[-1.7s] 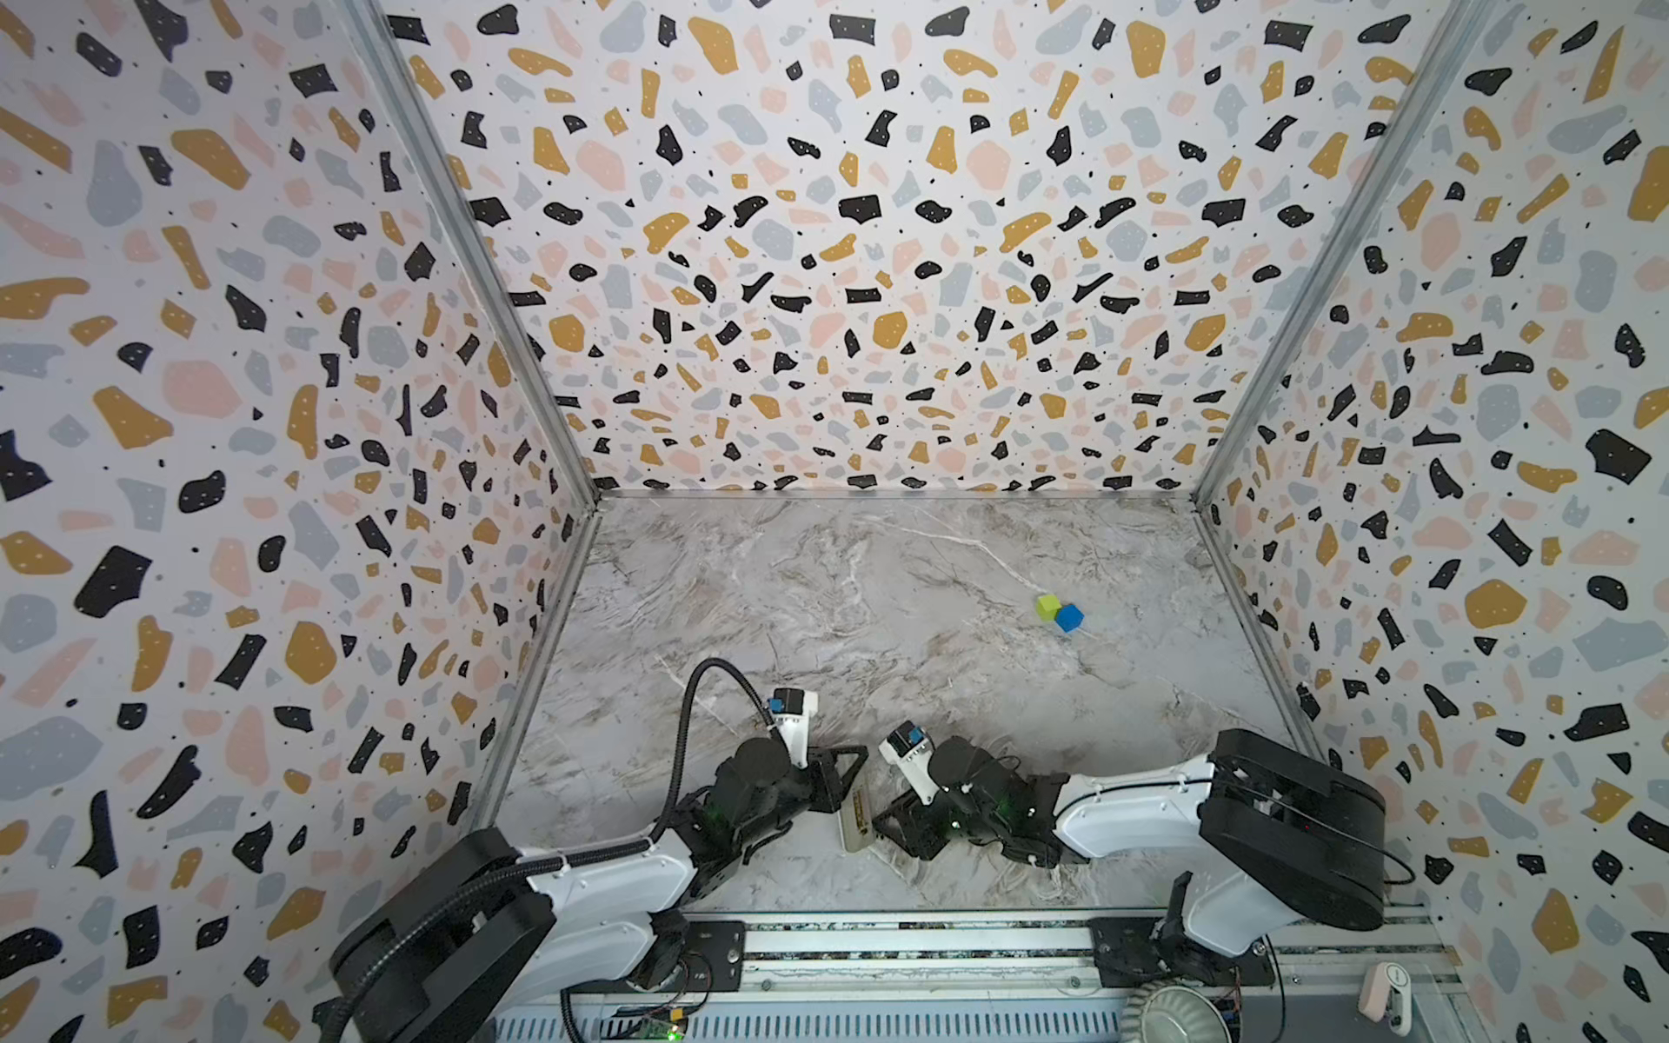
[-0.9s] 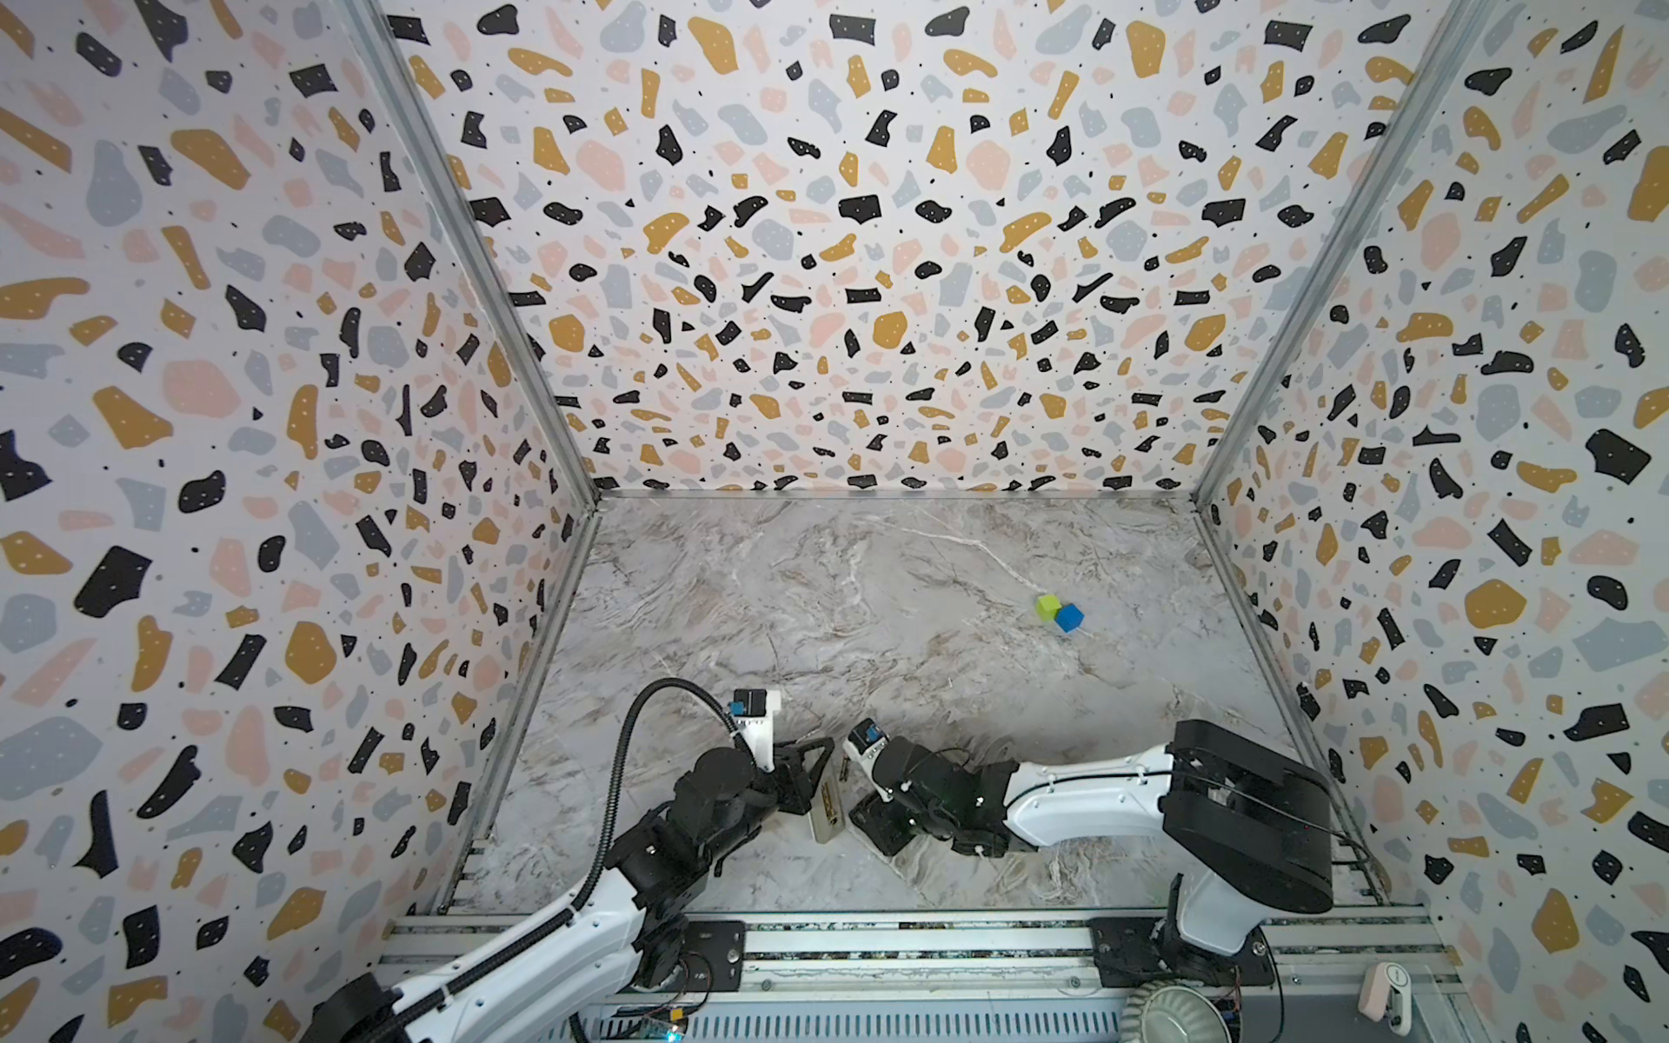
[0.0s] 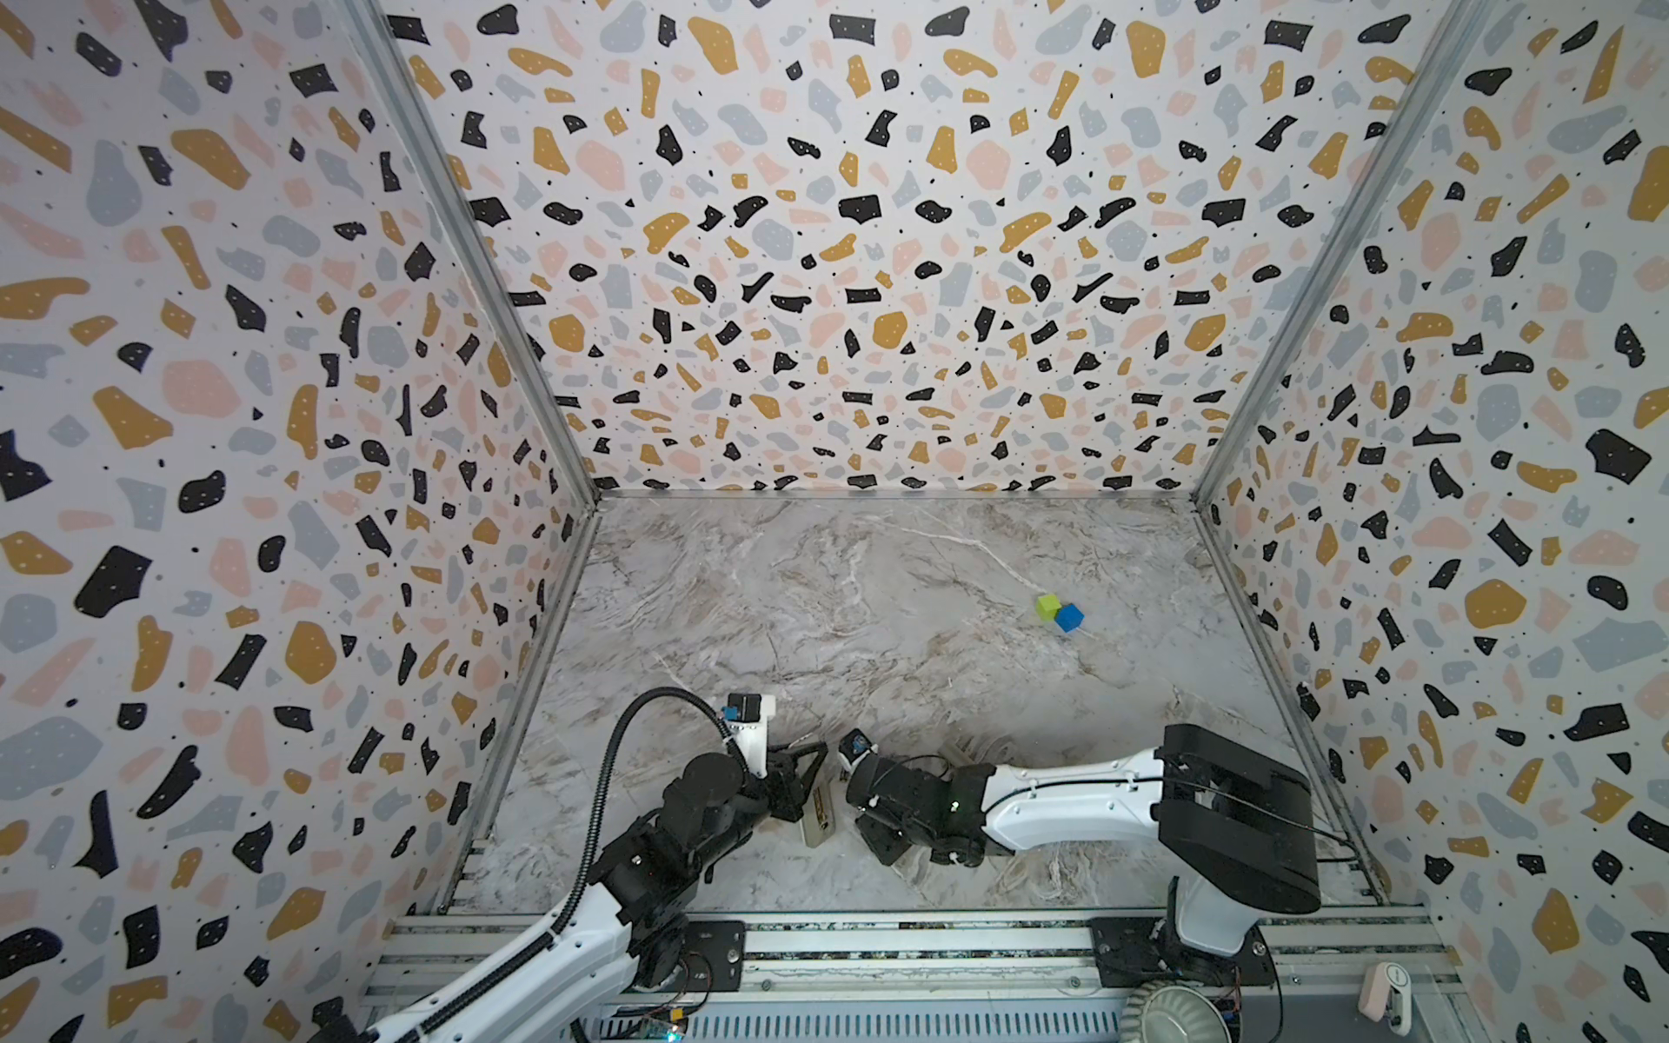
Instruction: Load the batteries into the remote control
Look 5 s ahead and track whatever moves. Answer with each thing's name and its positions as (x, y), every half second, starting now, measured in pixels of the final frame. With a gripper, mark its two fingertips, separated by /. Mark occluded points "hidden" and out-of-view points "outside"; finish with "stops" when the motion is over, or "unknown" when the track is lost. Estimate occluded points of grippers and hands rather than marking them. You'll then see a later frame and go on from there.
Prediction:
beige remote control: (819, 808) (830, 813) (832, 814) (832, 814) (832, 814) (836, 807) (848, 793) stops
small black battery: hidden hidden hidden hidden hidden (913, 795) (886, 783) (867, 780) stops
robot's left gripper: (812, 745)/(822, 747) (829, 752)/(838, 755) (833, 750)/(842, 753) (834, 751)/(842, 754) (835, 751)/(844, 754) (833, 745)/(841, 746) (841, 728)/(849, 727) stops
robot's right gripper: (871, 817)/(876, 812) (920, 832)/(924, 827) (925, 835)/(930, 827) (933, 838)/(939, 829) (933, 836)/(937, 830) (913, 799)/(918, 792) (885, 782)/(889, 775) (861, 770)/(866, 763) (851, 771)/(856, 765) stops

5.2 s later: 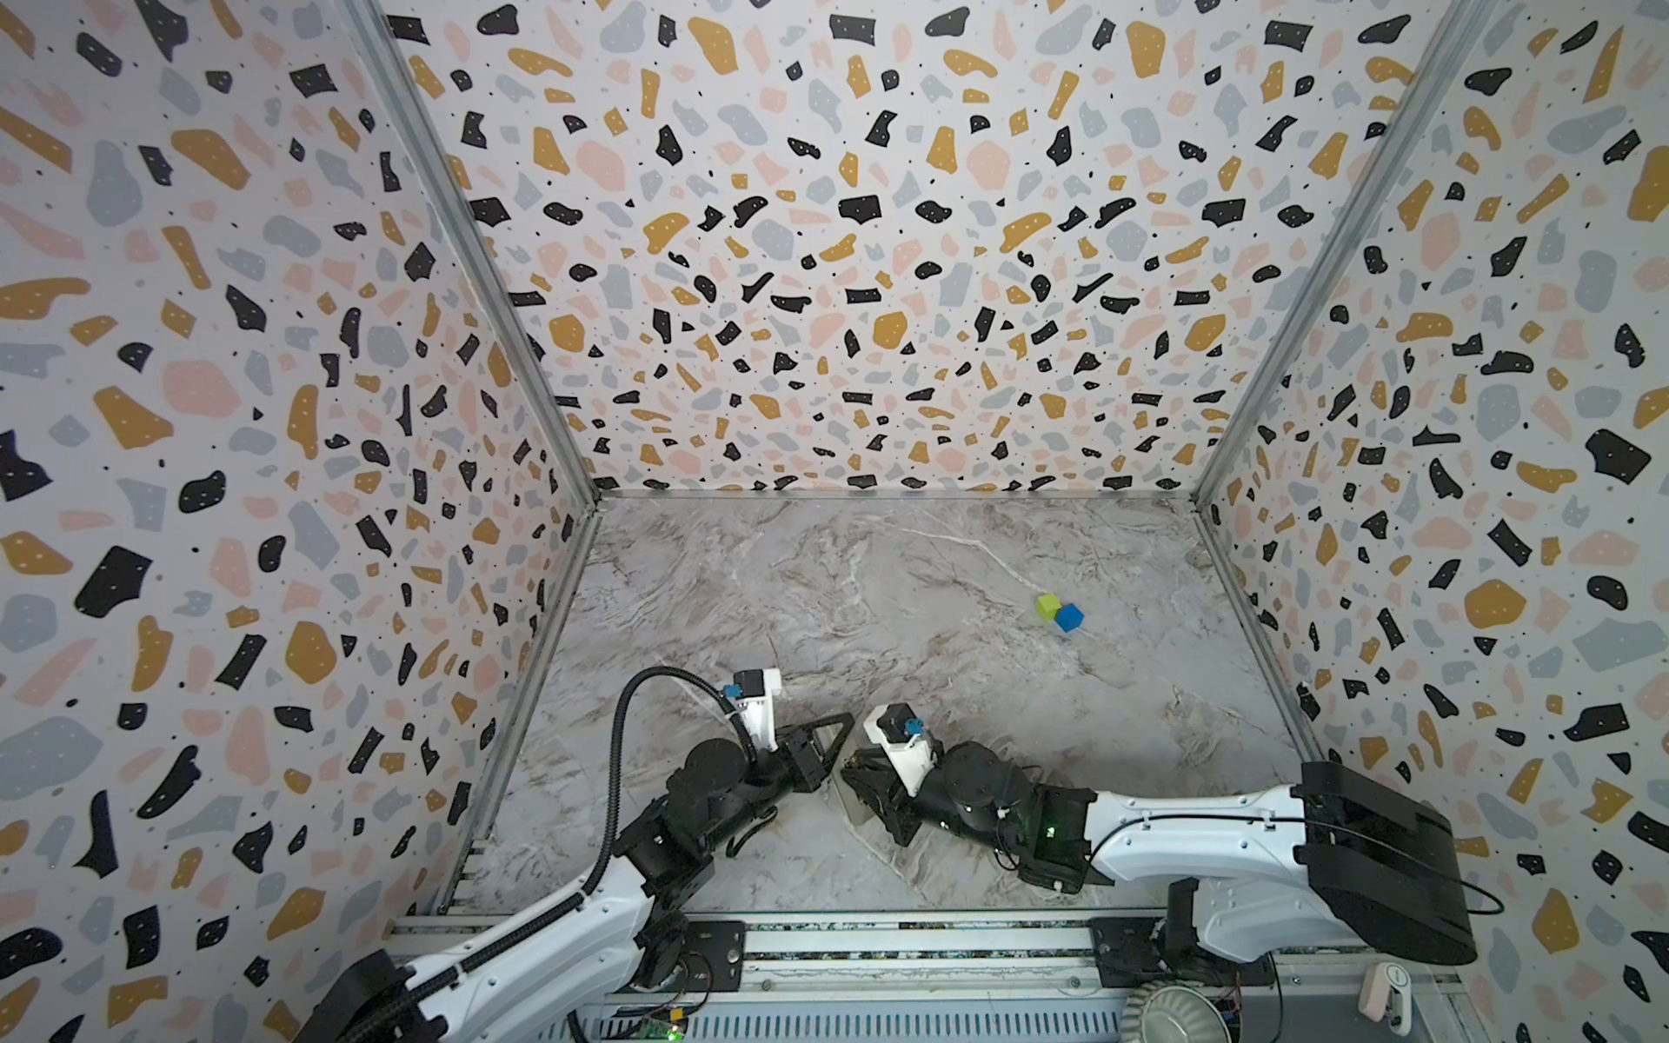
robot's left gripper: (843, 720)/(850, 719) (846, 720)/(852, 719) (850, 724)/(856, 724) (869, 731)/(875, 732) (874, 738)/(880, 740) (875, 741)/(881, 742) (875, 741)/(881, 742) (869, 746)/(876, 747) stops
robot's right gripper: (844, 771)/(857, 754) (844, 770)/(860, 749) (850, 775)/(868, 747) (880, 803)/(889, 760) (875, 807)/(876, 779) (876, 797)/(877, 776) (876, 795)/(876, 780) (871, 798)/(871, 786) stops

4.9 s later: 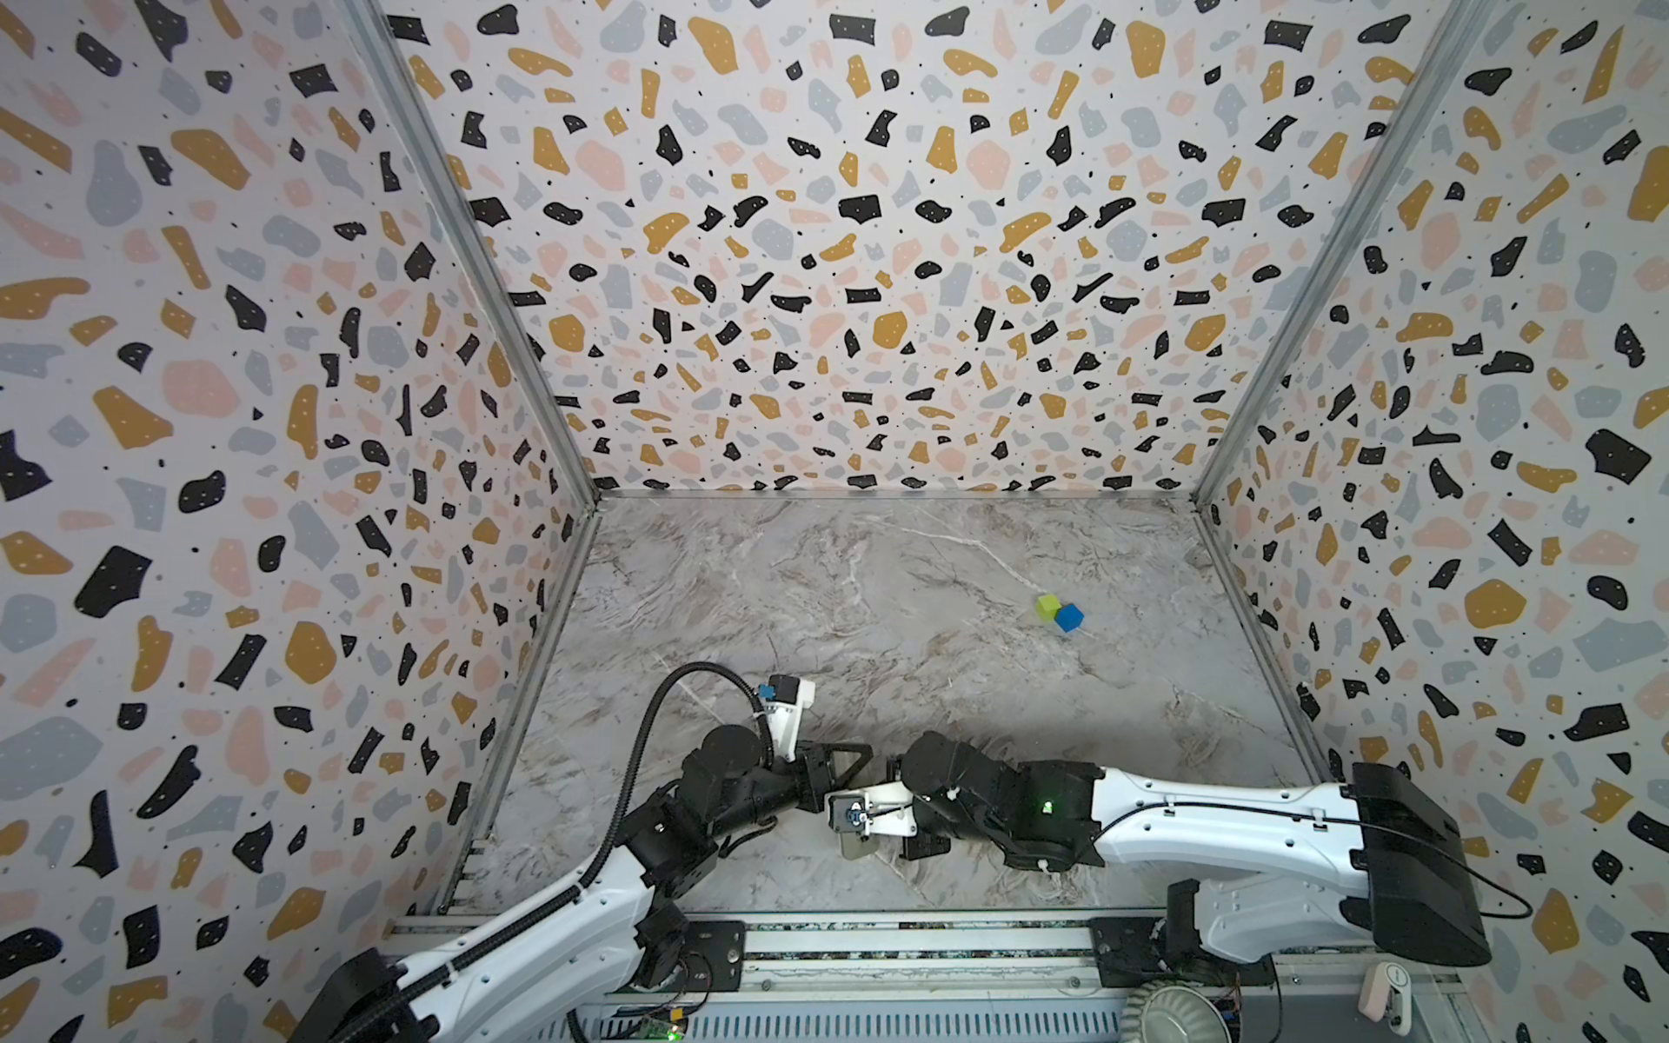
beige remote control: (853, 816) (853, 816) (855, 811) (813, 781) (776, 754) (756, 743) stops
small black battery: hidden hidden hidden hidden (781, 754) (761, 743) stops
robot's left gripper: (863, 752)/(870, 752) (863, 751)/(870, 751) (862, 742)/(869, 743) (818, 718)/(827, 716) (759, 697)/(768, 693) (734, 689)/(743, 685) (721, 691)/(730, 686) (721, 698)/(730, 693) (719, 697)/(728, 692) (711, 696)/(720, 691) (726, 695)/(735, 691)
robot's right gripper: (867, 799)/(867, 793) (865, 801)/(865, 794) (869, 801)/(870, 780) (902, 769)/(918, 726) (880, 789)/(884, 742) (838, 773)/(832, 732) (853, 780)/(843, 744) (839, 776)/(829, 746) (829, 772)/(823, 753) (831, 774)/(828, 766) (861, 801)/(861, 794)

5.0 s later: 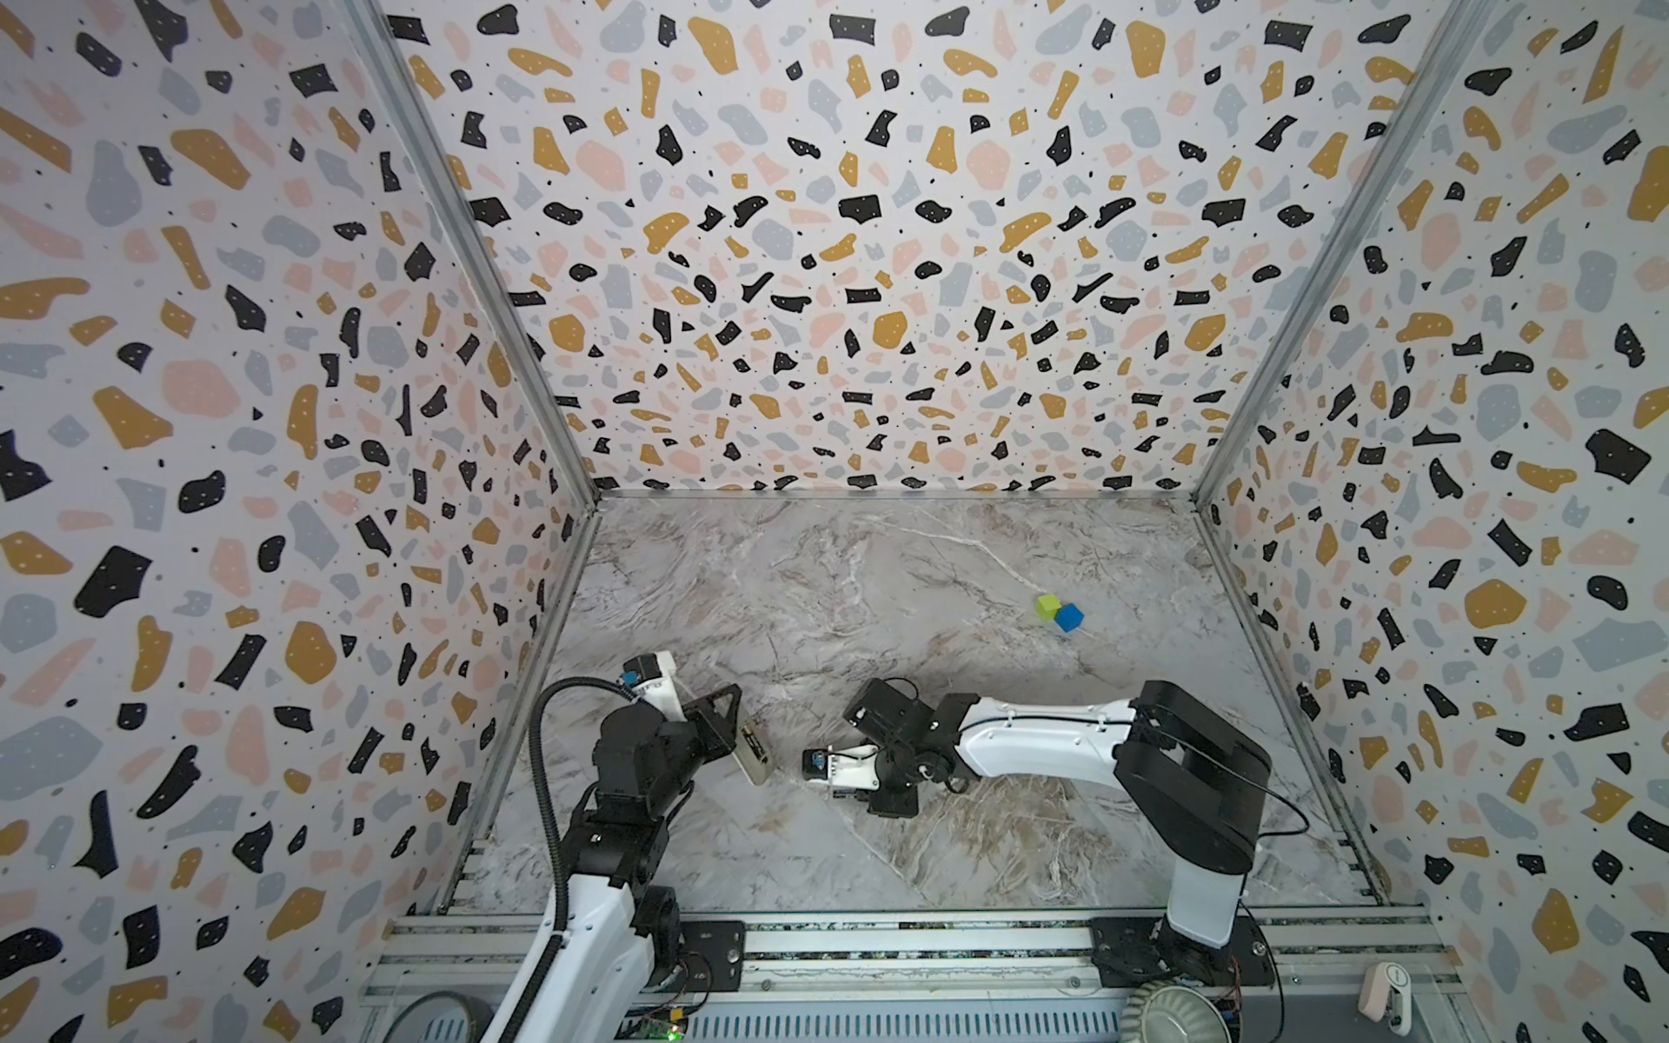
beige remote control: (748, 748) (777, 751) (795, 764) (798, 764) (816, 769) stops
small black battery: (754, 748) (782, 751) (798, 764) (800, 764) (819, 769) stops
robot's left gripper: (726, 695)/(735, 691) (764, 693)/(771, 691) (781, 705)/(787, 704) (784, 706)/(791, 705) (802, 711)/(808, 710) stops
robot's right gripper: (861, 801)/(861, 794) (912, 842)/(915, 837) (910, 843)/(923, 826) (916, 833)/(920, 828) (887, 823)/(890, 817) (863, 774)/(867, 768) (852, 780)/(856, 775) (840, 782)/(844, 777) (835, 779)/(840, 773) (834, 779)/(843, 769) (827, 770)/(839, 756)

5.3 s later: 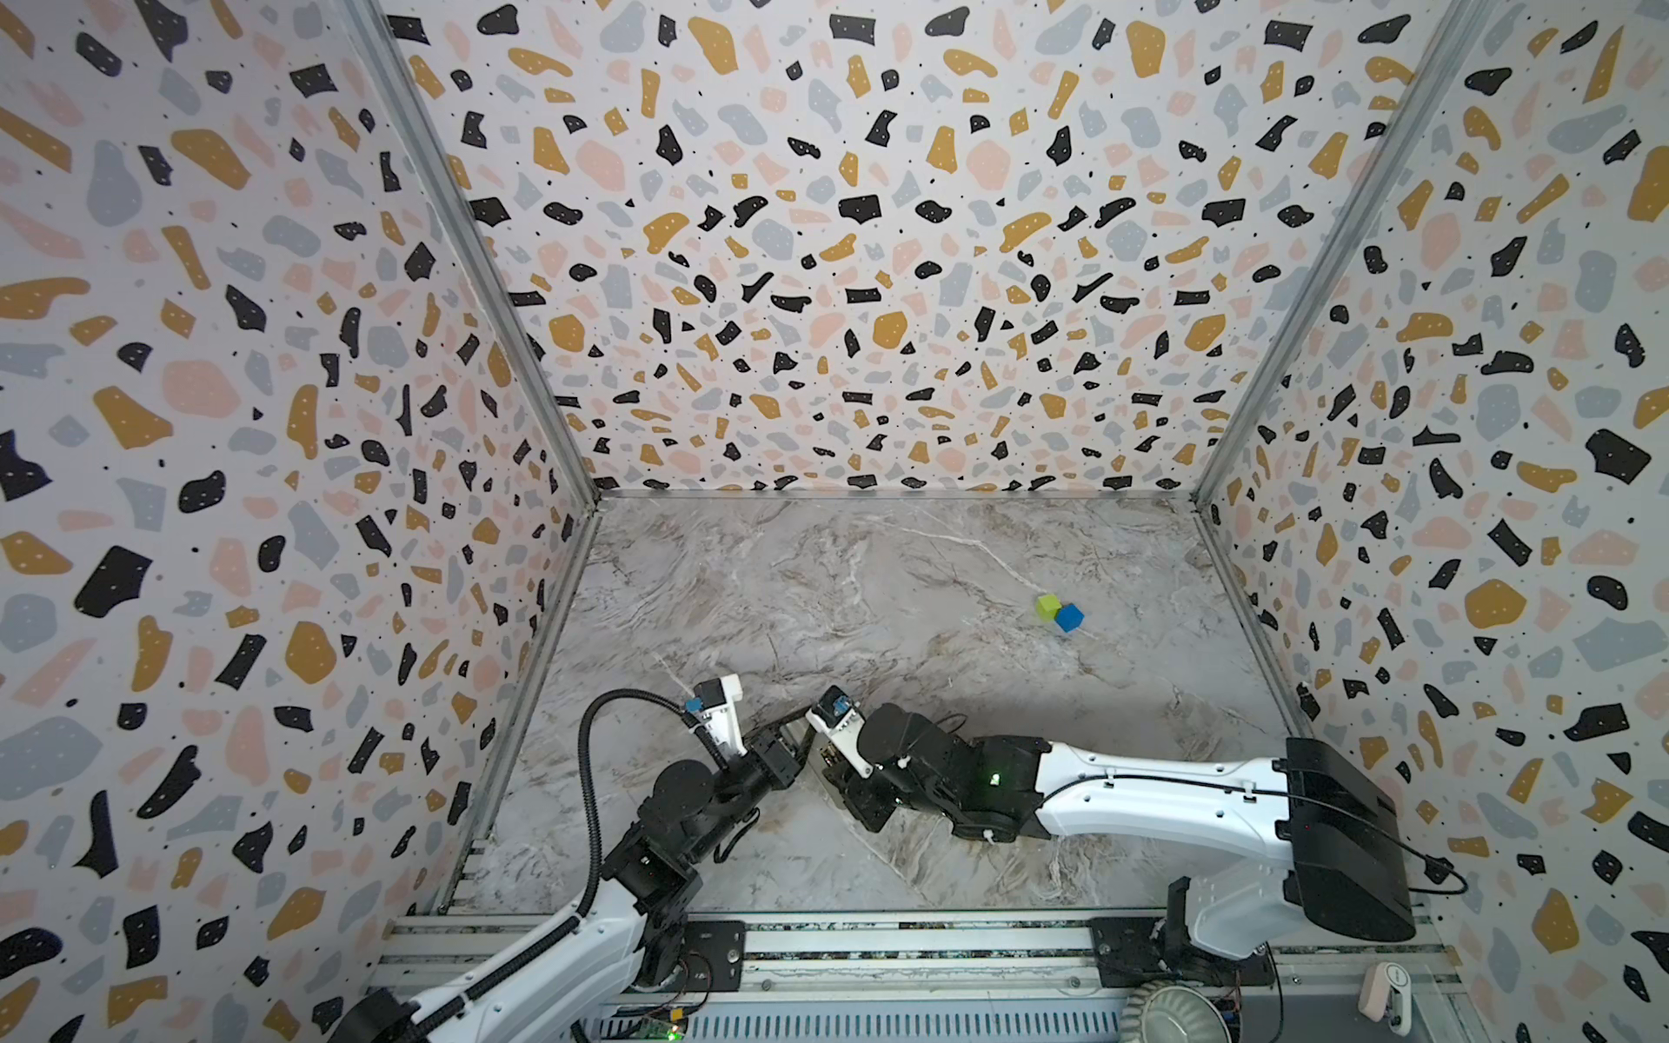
beige remote control: (829, 769) (836, 780) (843, 791) (848, 801) (848, 807) stops
small black battery: (832, 769) (838, 781) (844, 793) (848, 803) stops
robot's left gripper: (815, 712)/(819, 710) (826, 722)/(830, 721) (839, 737)/(843, 737) (845, 745)/(849, 744) (849, 751)/(853, 751) stops
robot's right gripper: (826, 774)/(839, 757) (836, 776)/(859, 743) (872, 855)/(877, 807) (868, 859)/(868, 810) (867, 864)/(865, 821) (870, 854)/(867, 814) (866, 867)/(862, 833) (857, 860)/(854, 832) (853, 845)/(852, 824) (852, 835)/(851, 821) (847, 819)/(847, 814)

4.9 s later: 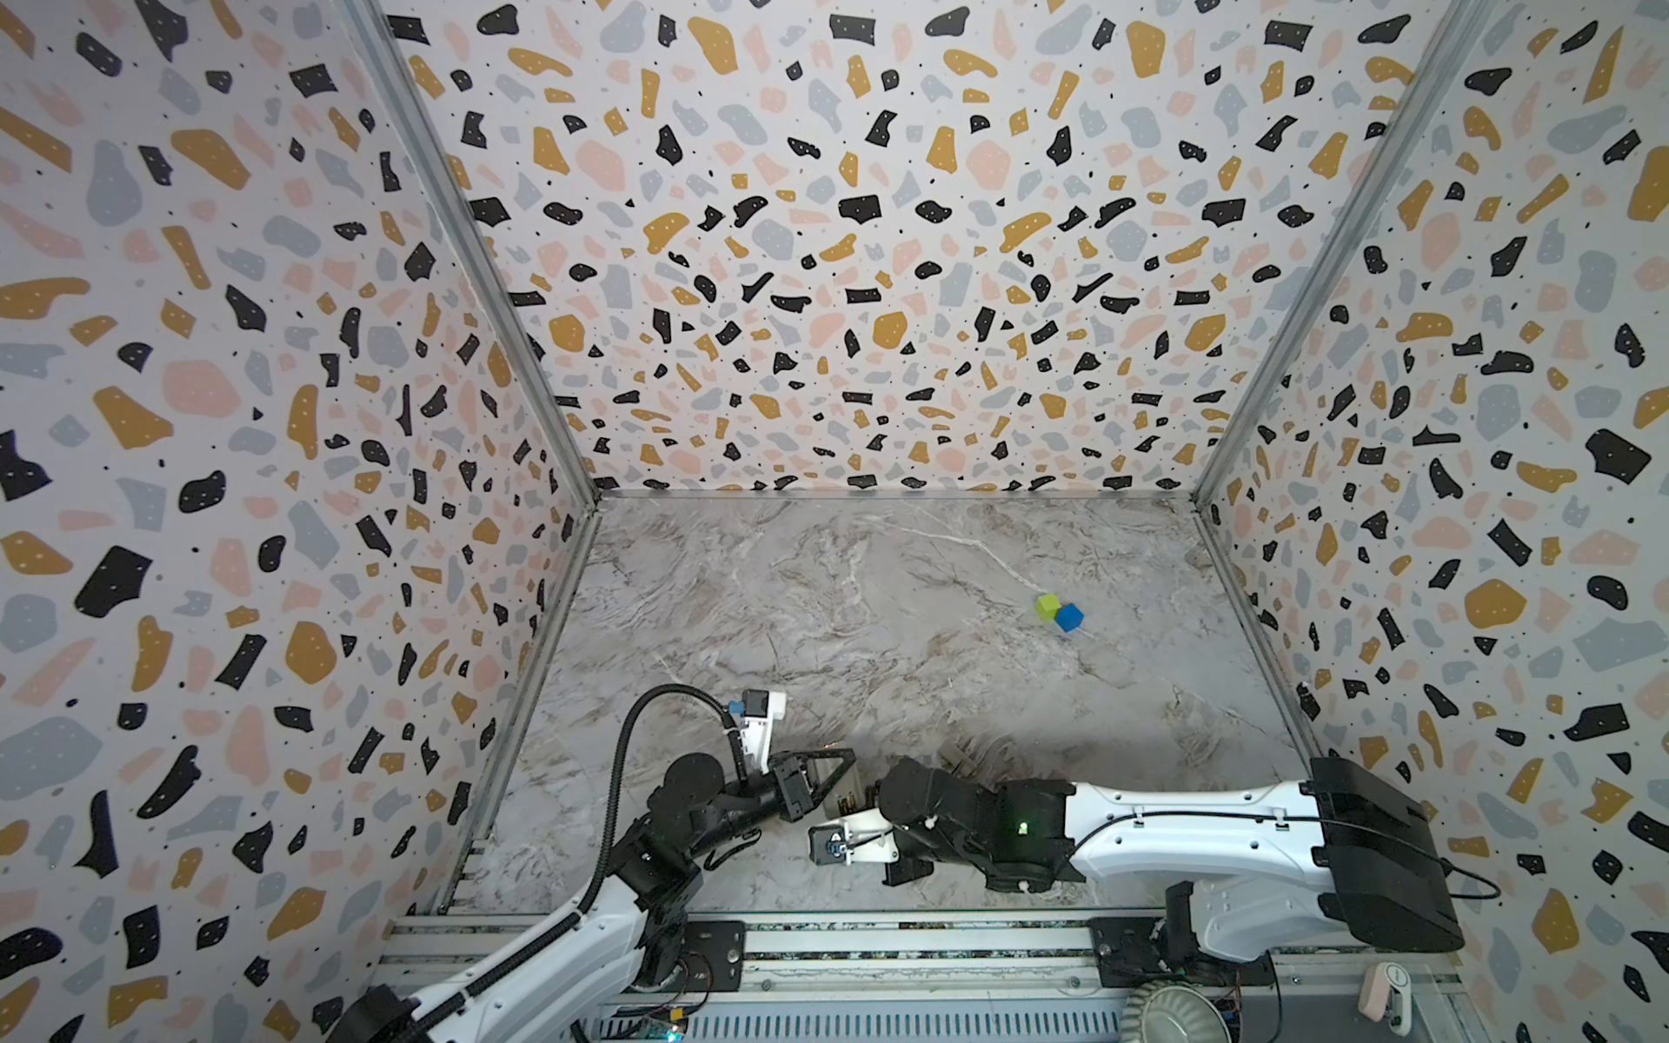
robot's right gripper: (848, 823)/(848, 817) (852, 825)/(853, 794) (905, 798)/(926, 748) (947, 775)/(984, 739) (958, 778)/(1002, 744) (958, 775)/(1002, 744) (959, 781)/(1001, 752) (959, 785)/(993, 762) (961, 777)/(983, 761) stops

